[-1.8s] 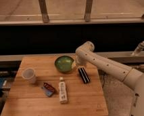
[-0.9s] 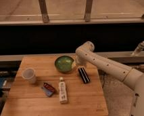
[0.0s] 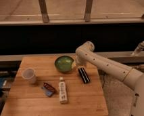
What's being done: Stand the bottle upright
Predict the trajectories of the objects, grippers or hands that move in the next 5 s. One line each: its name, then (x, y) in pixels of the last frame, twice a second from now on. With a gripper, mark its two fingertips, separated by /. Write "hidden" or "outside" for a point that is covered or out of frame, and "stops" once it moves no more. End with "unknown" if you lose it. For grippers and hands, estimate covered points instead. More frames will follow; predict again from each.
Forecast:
robot's right gripper: (72, 68)/(84, 66) (68, 70)/(80, 67) (57, 78)/(69, 73) (57, 79)/(68, 74) (55, 82)/(67, 77) (55, 83)/(67, 77) (55, 83)/(66, 78) (56, 84)/(67, 79) (57, 84)/(68, 80) stops

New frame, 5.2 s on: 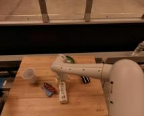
white labeled bottle: (63, 91) (63, 91) (63, 91) (64, 91) (66, 92) (67, 89) (67, 83) (67, 77) (66, 72) (65, 68) (64, 65)
robot's right gripper: (57, 84)/(68, 79) (56, 83)/(68, 78) (56, 83)/(68, 78) (59, 82)/(65, 80) (62, 81)/(62, 81) (62, 78)/(63, 78) (62, 72)/(63, 72) (62, 65)/(63, 64) (62, 62)/(63, 62) (62, 59)/(63, 59) (61, 56)/(62, 56)

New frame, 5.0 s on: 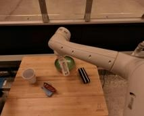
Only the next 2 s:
white labeled bottle: (64, 65) (64, 59) (63, 54) (63, 56) (64, 58)
robot's right gripper: (61, 56)/(62, 56) (61, 49)/(62, 49) (60, 46)/(60, 46) (60, 48)/(61, 48) (61, 51)/(63, 50)

